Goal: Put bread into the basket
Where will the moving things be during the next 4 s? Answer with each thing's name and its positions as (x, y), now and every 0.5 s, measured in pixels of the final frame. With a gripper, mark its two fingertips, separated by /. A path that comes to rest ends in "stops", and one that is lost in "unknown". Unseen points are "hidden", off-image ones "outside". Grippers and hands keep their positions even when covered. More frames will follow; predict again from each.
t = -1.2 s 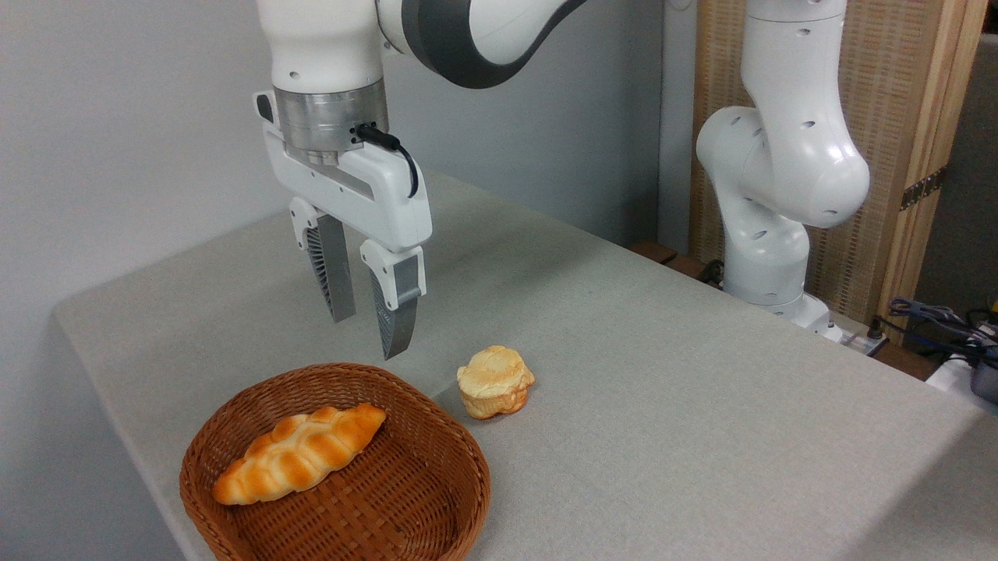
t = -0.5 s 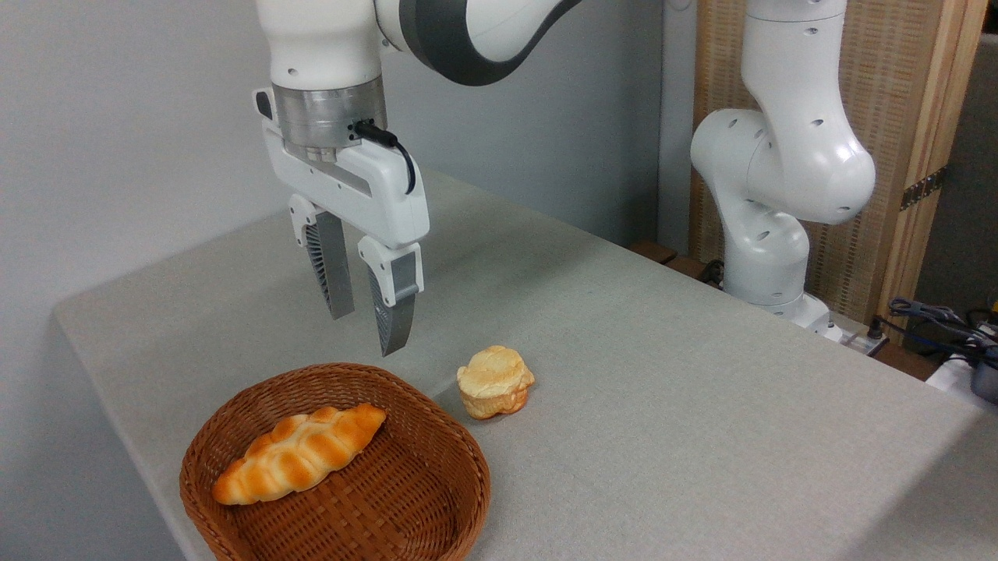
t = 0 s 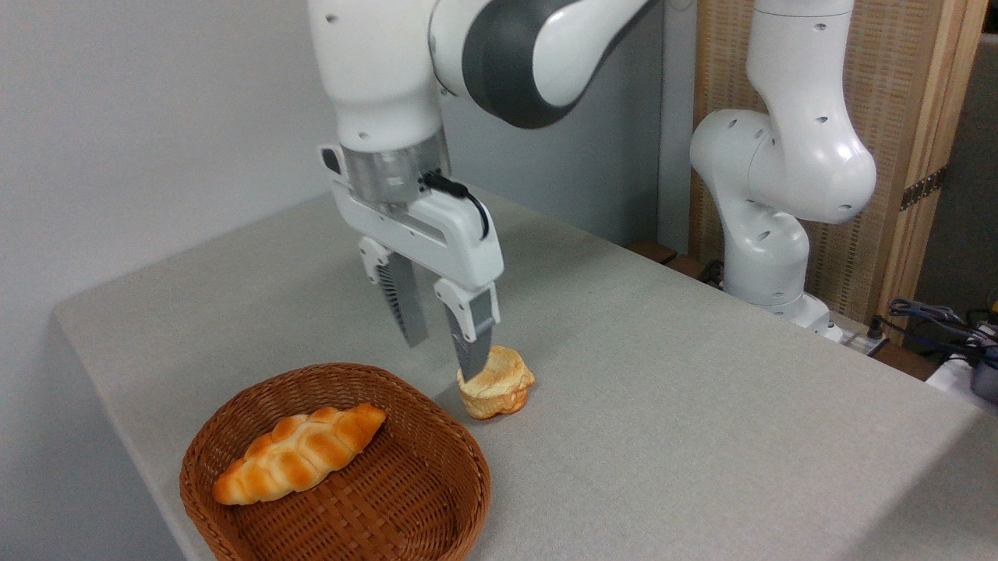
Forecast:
small round bread roll: (494, 382) (494, 382) (491, 380) (489, 378) (476, 366) (410, 351) (350, 379) (345, 396) (415, 500)
robot gripper: (416, 341)/(472, 377) (466, 362)/(511, 393) (471, 379)/(510, 410) (470, 380)/(500, 402) (456, 369)/(478, 386) (386, 346)/(411, 371) (323, 368)/(354, 400) (313, 374)/(352, 421) (304, 371)/(352, 419)

